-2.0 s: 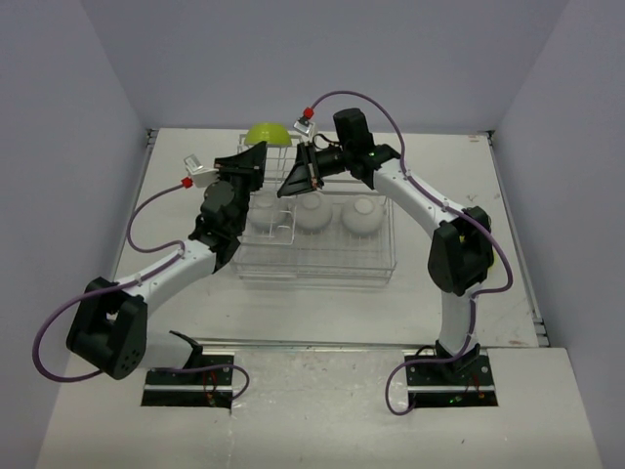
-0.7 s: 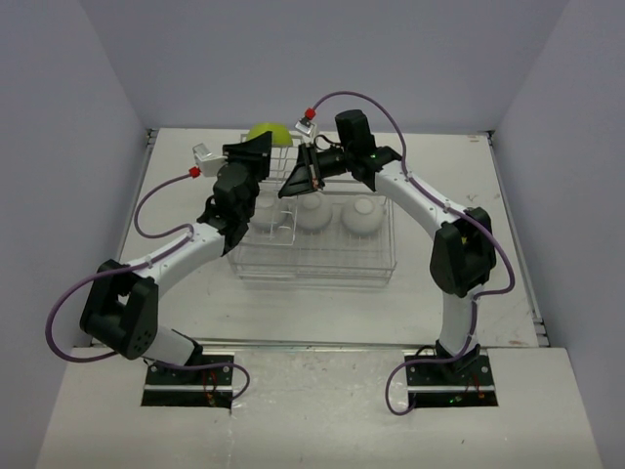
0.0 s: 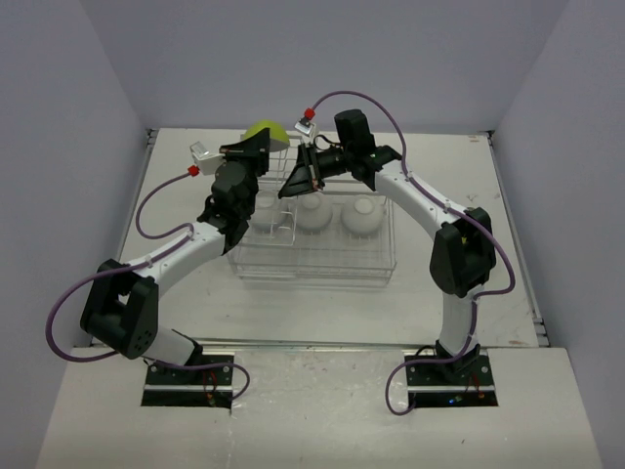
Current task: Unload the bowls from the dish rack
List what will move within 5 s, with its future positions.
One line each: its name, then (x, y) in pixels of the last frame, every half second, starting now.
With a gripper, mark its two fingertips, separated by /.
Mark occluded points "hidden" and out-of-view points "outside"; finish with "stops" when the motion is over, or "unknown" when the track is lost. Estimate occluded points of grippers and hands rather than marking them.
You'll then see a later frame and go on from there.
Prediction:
green square bowl with white inside: (267, 136) (263, 139) (261, 136) (236, 116) (198, 118) (169, 166) (161, 209) (156, 235) (152, 242) (149, 247) (149, 247)
robot's left gripper: (265, 130)/(265, 129) (259, 127)/(259, 126) (258, 122)/(258, 122) (253, 91)/(253, 91) (198, 96)/(198, 95) (182, 147)/(183, 146) (171, 195)/(172, 195) (169, 224)/(169, 223) (162, 236)/(163, 236) (153, 229)/(168, 218) (166, 192)/(170, 187)
robot's right gripper: (280, 196)/(280, 196) (280, 196)/(280, 196) (280, 196)/(280, 196) (280, 196)/(280, 196) (281, 189)/(281, 189) (279, 173)/(279, 173) (318, 128)/(318, 128) (366, 177)/(366, 177) (371, 189)/(371, 189) (371, 202)/(371, 202) (366, 199)/(366, 199)

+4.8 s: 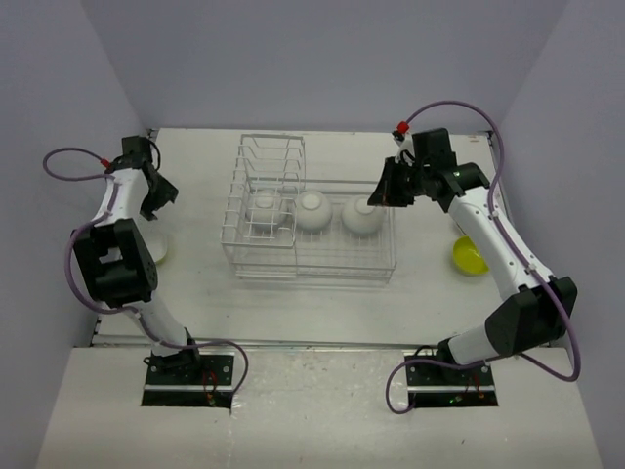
white bowl: (362, 215) (362, 215) (362, 215) (357, 218) (352, 224) (343, 237) (321, 247) (303, 249) stops
robot's left gripper: (156, 217)/(171, 203) (184, 186)/(184, 186) (221, 205)/(221, 205) (225, 214)/(225, 214) (234, 219)/(234, 219) (239, 219)/(239, 219) stops
robot's right gripper: (370, 202)/(370, 202) (364, 196)/(364, 196) (367, 199)/(367, 199) (365, 208)/(365, 208) (349, 218)/(349, 218) (339, 232)/(339, 232) (316, 242)/(316, 242) (294, 242)/(294, 242) (301, 238)/(302, 238) (320, 215)/(327, 217) (316, 211)/(336, 223)

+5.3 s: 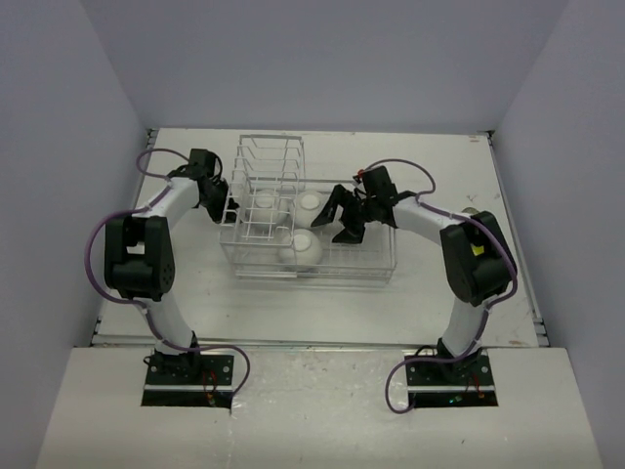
robot's right gripper: (313, 224)/(332, 239) (312, 205)/(326, 222) (310, 205)/(326, 223) (314, 210)/(331, 230) (312, 208)/(330, 228) (309, 205)/(326, 224) (311, 205)/(327, 220) (305, 200)/(319, 214) (303, 198)/(317, 212) (303, 200)/(311, 209) (300, 194)/(302, 197)

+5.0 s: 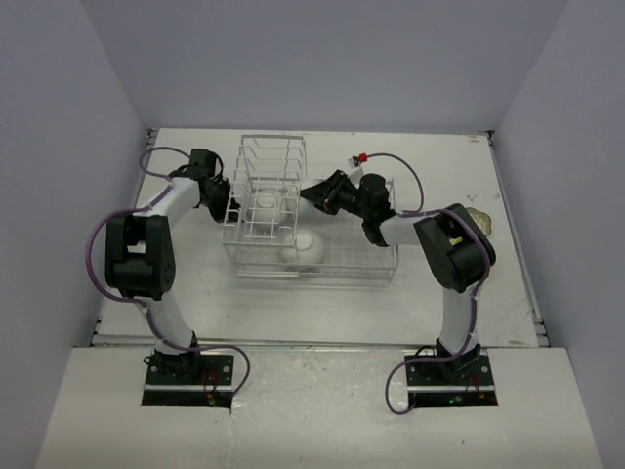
white bowl: (304, 199) (301, 199) (315, 194) (351, 180) (422, 179) (465, 184) (469, 190) stops
robot's right gripper: (300, 193)/(302, 196) (297, 193)/(297, 193) (314, 186)/(314, 187) (351, 161)/(351, 162) (431, 152)/(433, 152) (450, 177)/(451, 178) (450, 187)/(451, 188) (443, 190)/(450, 192) (440, 162)/(464, 168) (355, 163)/(368, 171) (313, 184)/(319, 190)

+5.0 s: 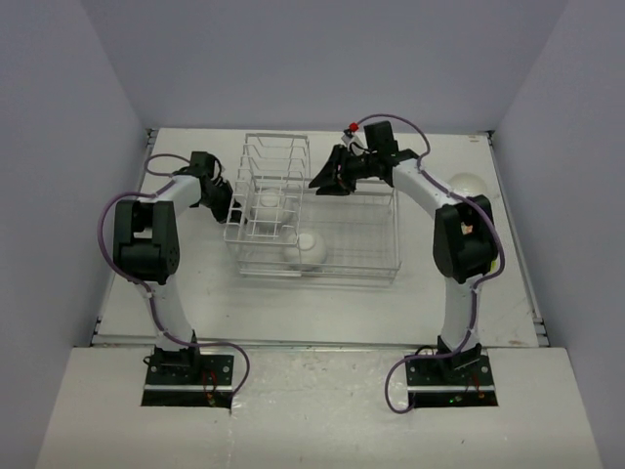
robot's right gripper: (311, 186)/(317, 192) (297, 193)/(305, 201) (283, 195)/(296, 205) (283, 202)/(300, 213) (282, 208)/(300, 222) (281, 197)/(301, 211) (278, 199)/(298, 214) (277, 199)/(296, 214) (275, 201)/(293, 217) (275, 200)/(292, 214) (276, 199)/(289, 213)

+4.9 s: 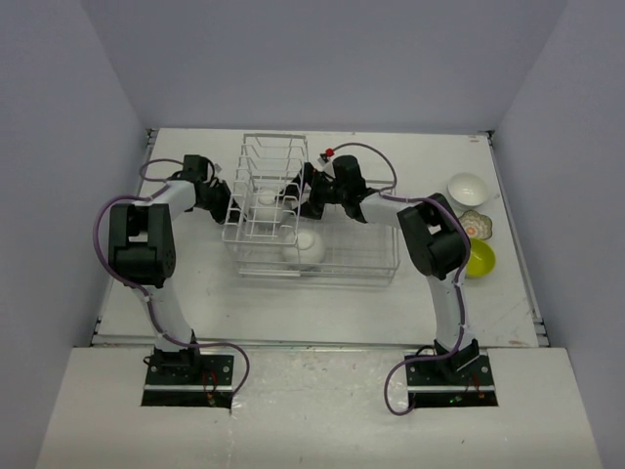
white bowl: (269, 207) (262, 204) (261, 202) (261, 200) (261, 200) (262, 200) (266, 205) (288, 208) (337, 182) (433, 161) (482, 173)
robot's right gripper: (276, 199)/(290, 213) (268, 198)/(279, 212) (269, 198)/(275, 210) (269, 189)/(272, 199) (268, 189)/(268, 191) (266, 191)/(266, 192) (270, 196)/(270, 196) (283, 198)/(283, 198) (328, 185)/(329, 186) (424, 123)/(425, 123) (465, 169)/(466, 169)

